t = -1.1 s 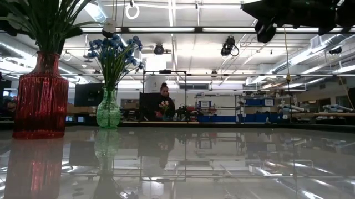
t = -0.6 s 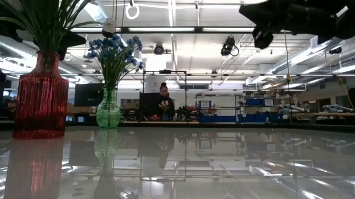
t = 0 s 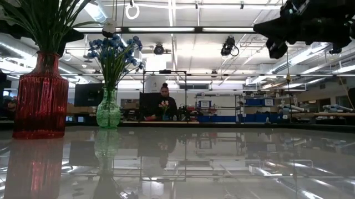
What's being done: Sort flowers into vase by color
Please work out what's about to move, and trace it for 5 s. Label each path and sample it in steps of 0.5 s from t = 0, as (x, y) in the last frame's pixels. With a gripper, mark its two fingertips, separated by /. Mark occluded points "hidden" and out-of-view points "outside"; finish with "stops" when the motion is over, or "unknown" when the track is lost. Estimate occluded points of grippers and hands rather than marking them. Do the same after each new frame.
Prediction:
robot's left gripper: (83, 37)/(83, 37) (83, 38)/(83, 38) (84, 36)/(84, 36) (84, 39)/(84, 39) (93, 48)/(93, 48) (94, 56)/(94, 56) stops
robot's right gripper: (254, 27)/(254, 27) (261, 29)/(261, 29) (270, 35)/(270, 35) (279, 30)/(279, 30) (278, 44)/(278, 44) (277, 48)/(277, 49) stops

